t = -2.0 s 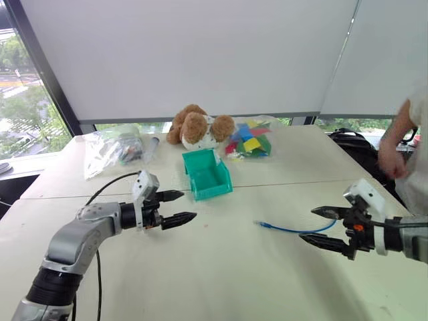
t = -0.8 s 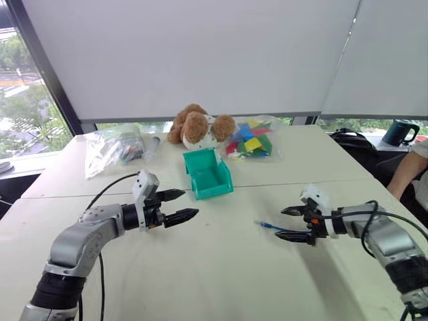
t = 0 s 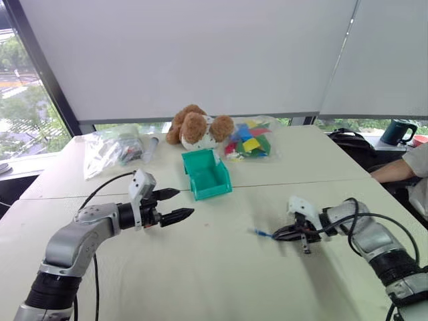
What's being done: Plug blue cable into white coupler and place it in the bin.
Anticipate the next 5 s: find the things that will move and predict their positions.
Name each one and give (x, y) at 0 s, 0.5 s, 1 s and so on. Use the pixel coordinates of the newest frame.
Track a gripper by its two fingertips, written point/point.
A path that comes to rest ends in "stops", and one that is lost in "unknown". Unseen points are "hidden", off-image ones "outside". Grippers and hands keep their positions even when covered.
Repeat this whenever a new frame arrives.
blue cable: (294, 233) (241, 233) (243, 233) (244, 233) (248, 228) (252, 205) (253, 199) (257, 188) (255, 177) (227, 166) (221, 174)
left gripper: (181, 191)/(195, 210) (190, 203)/(201, 226) (198, 217)/(205, 232) (206, 231)/(209, 239) (214, 235)/(215, 239) (220, 214)/(220, 218) (220, 213)/(220, 217) (210, 210)/(212, 222) (183, 203)/(191, 229) (142, 203)/(157, 223) (132, 215)/(146, 231)
right gripper: (272, 235)/(273, 238) (223, 235)/(224, 238) (241, 238)/(238, 250) (259, 240)/(252, 262) (258, 241)/(249, 260) (222, 213)/(223, 218) (219, 205)/(221, 212) (222, 206)/(223, 209) (221, 200)/(222, 204) (209, 204)/(208, 210) (204, 206)/(204, 212)

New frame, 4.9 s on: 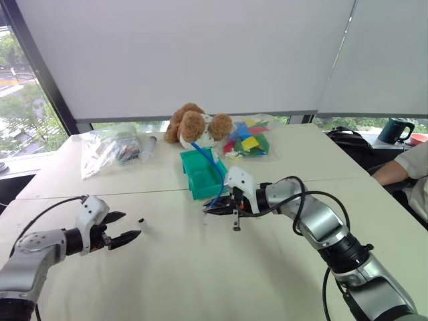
blue cable: (220, 173) (223, 175) (223, 177) (215, 184) (210, 189) (205, 196) (200, 211) (197, 224) (193, 229) (195, 235) (195, 237)
white coupler: (143, 225) (154, 224) (179, 225) (194, 232) (204, 238) (205, 237) (206, 238) (207, 239) stops
left gripper: (126, 214)/(142, 231) (156, 219)/(163, 229) (193, 224)/(194, 233) (207, 226)/(207, 246) (215, 227)/(216, 254) (211, 233)/(212, 247) (209, 236)/(212, 246) stops
right gripper: (203, 205)/(203, 211) (207, 207)/(207, 213) (208, 206)/(209, 212) (207, 211)/(208, 217) (206, 214)/(207, 220) (203, 219)/(205, 225) (204, 223)/(206, 229) (204, 229)/(206, 235) (203, 230)/(205, 235) stops

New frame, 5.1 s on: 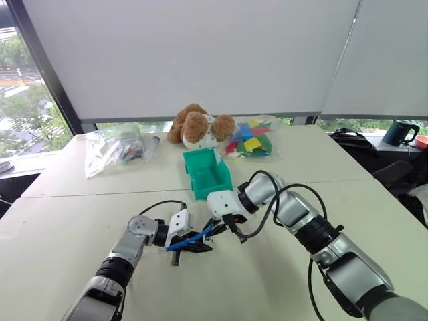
blue cable: (195, 237) (197, 252) (193, 247) (196, 247) (196, 252) (191, 256) (207, 207) (207, 119) (195, 134) (181, 150) (183, 156)
white coupler: (208, 241) (209, 245) (210, 247) (208, 249) (206, 255) (205, 260) (213, 247) (199, 168) (206, 179) stops
left gripper: (211, 239)/(213, 249) (212, 243)/(215, 253) (213, 245)/(215, 255) (211, 247)/(213, 257) (210, 253)/(212, 263) (206, 247)/(204, 276) (181, 224)/(186, 252) (169, 213)/(182, 235) (167, 208)/(182, 229) (160, 200)/(177, 218) (153, 191)/(172, 207)
right gripper: (203, 232)/(206, 237) (204, 237)/(209, 241) (205, 241)/(209, 245) (202, 243)/(206, 247) (201, 248)/(205, 252) (201, 252)/(205, 256) (210, 233)/(213, 238) (200, 156)/(201, 160) (200, 169)/(199, 172) (216, 155)/(215, 161) (241, 155)/(237, 164)

